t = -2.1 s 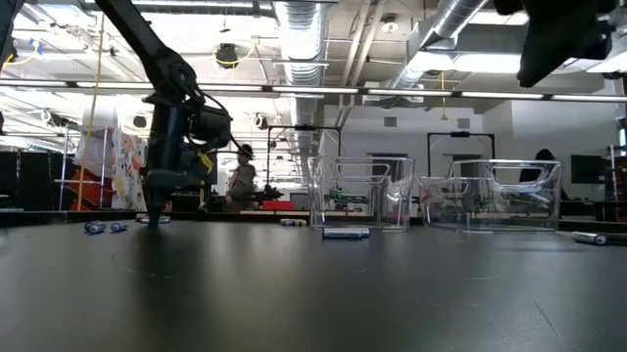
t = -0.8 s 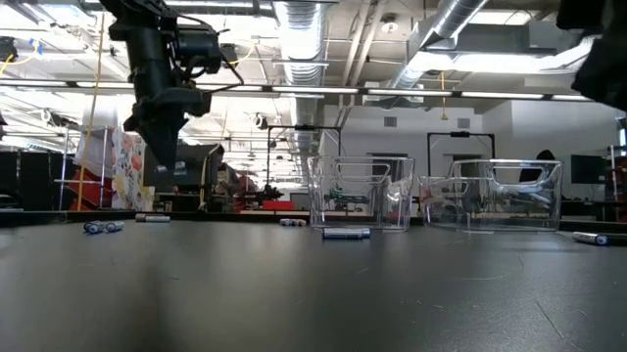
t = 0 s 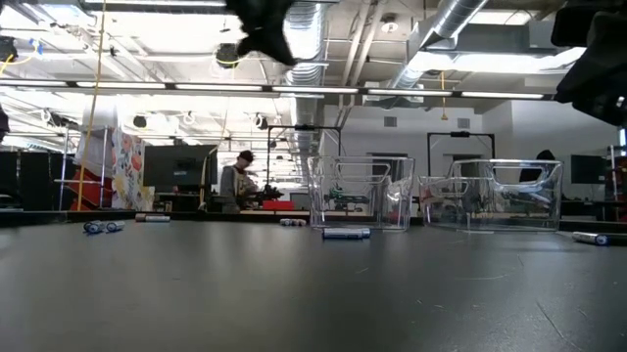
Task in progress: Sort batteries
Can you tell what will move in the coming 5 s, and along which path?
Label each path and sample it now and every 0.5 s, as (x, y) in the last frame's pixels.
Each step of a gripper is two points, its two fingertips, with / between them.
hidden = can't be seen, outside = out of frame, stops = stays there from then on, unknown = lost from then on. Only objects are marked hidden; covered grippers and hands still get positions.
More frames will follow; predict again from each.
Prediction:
copper and black battery: (292, 64) (351, 113) (362, 193) (368, 219) stops
robot's left gripper: (302, 63)/(302, 63) (363, 120)/(364, 119) (356, 188)/(357, 188) (357, 183)/(357, 183) (359, 182)/(360, 182) (370, 177)/(371, 177) (374, 175)/(375, 175) (375, 174)/(376, 174) (366, 132)/(367, 132) (306, 76)/(306, 75) (250, 113)/(251, 112)
robot's right gripper: (566, 90)/(564, 99) (565, 89)/(564, 99) (533, 93)/(534, 102) (517, 97)/(519, 105) (518, 97)/(521, 105) (528, 93)/(529, 102) (520, 85)/(522, 94) (520, 106)/(522, 114) (523, 137)/(525, 143) (540, 160)/(540, 161) (550, 159)/(551, 161)

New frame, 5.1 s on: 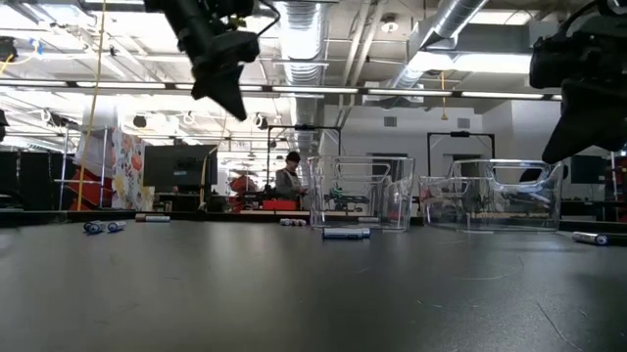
robot's left gripper: (242, 122)/(242, 121) (229, 140)/(231, 144) (254, 137)/(258, 136) (251, 142)/(255, 141) (247, 191)/(252, 193) (245, 209)/(249, 208) (245, 208)/(251, 207) (236, 209)/(248, 211) (230, 215)/(245, 215) (238, 208)/(253, 208) (258, 196)/(266, 195)
robot's right gripper: (548, 159)/(548, 161) (528, 162)/(529, 163) (504, 156)/(505, 158) (503, 156)/(505, 157) (499, 151)/(500, 153) (496, 148)/(498, 149) (497, 148)/(498, 150) (497, 148)/(498, 150) (497, 148)/(498, 150) (497, 148)/(498, 150) (503, 155)/(505, 156)

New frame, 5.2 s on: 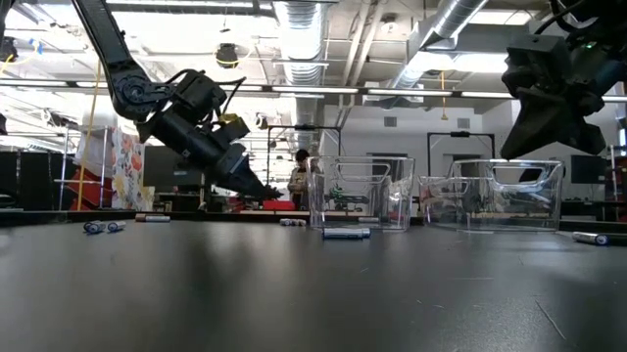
robot's left gripper: (259, 193)/(268, 193) (268, 218)/(278, 220) (279, 216)/(289, 223) (286, 216)/(294, 225) (284, 216)/(295, 223) (283, 217)/(294, 224) (283, 219)/(294, 225) (283, 221)/(292, 227) (283, 223)/(290, 227) (280, 223)/(287, 227) (273, 216)/(280, 218)

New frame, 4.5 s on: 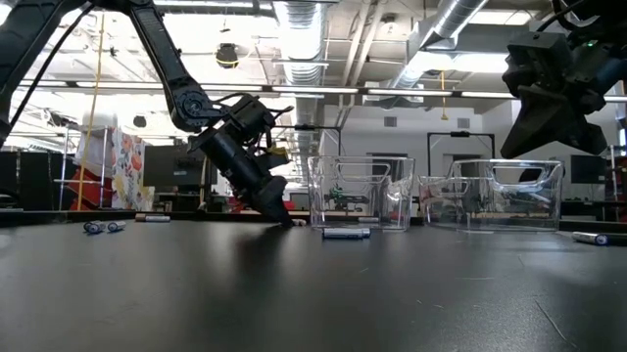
blue and silver battery: hidden (277, 220) (274, 167) (318, 106) (350, 179) (345, 212) (344, 218) stops
robot's left gripper: (280, 223)/(287, 227) (273, 216)/(280, 218) (276, 160)/(284, 159) (321, 110)/(328, 106) (351, 182)/(355, 181) (344, 210)/(348, 212) (344, 210)/(349, 213) (343, 169)/(348, 170) (294, 145)/(300, 139) (241, 157)/(245, 154) (220, 190)/(227, 187)
robot's right gripper: (504, 154)/(506, 156) (505, 154)/(506, 155) (504, 154)/(506, 155) (503, 152)/(504, 154) (499, 148)/(500, 149) stops

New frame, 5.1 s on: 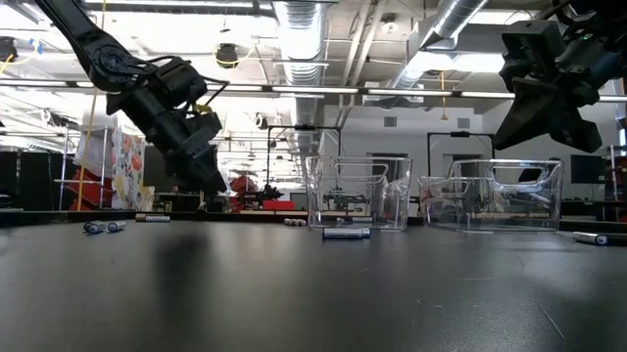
robot's left gripper: (219, 194)/(226, 190) (222, 192)/(233, 186) (223, 189)/(237, 181) (236, 176)/(247, 172) (243, 208)/(252, 204) (257, 227)/(269, 224) (261, 230)/(275, 227) (260, 233)/(275, 233) (260, 224)/(277, 223) (253, 224)/(269, 223) (260, 221)/(265, 226)

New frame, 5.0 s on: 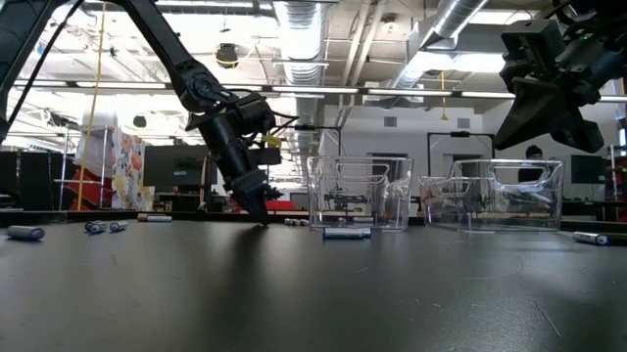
blue and silver battery: (25, 233) (66, 231) (96, 230) stops
robot's left gripper: (260, 221)/(265, 226) (264, 222)/(269, 225) (277, 214)/(282, 215) (271, 212)/(277, 214) (263, 224)/(267, 225) (265, 224)/(270, 226) (265, 225)/(271, 227) (266, 224)/(278, 224) (280, 221)/(282, 226) (290, 222)/(294, 227) (285, 226)/(290, 231)

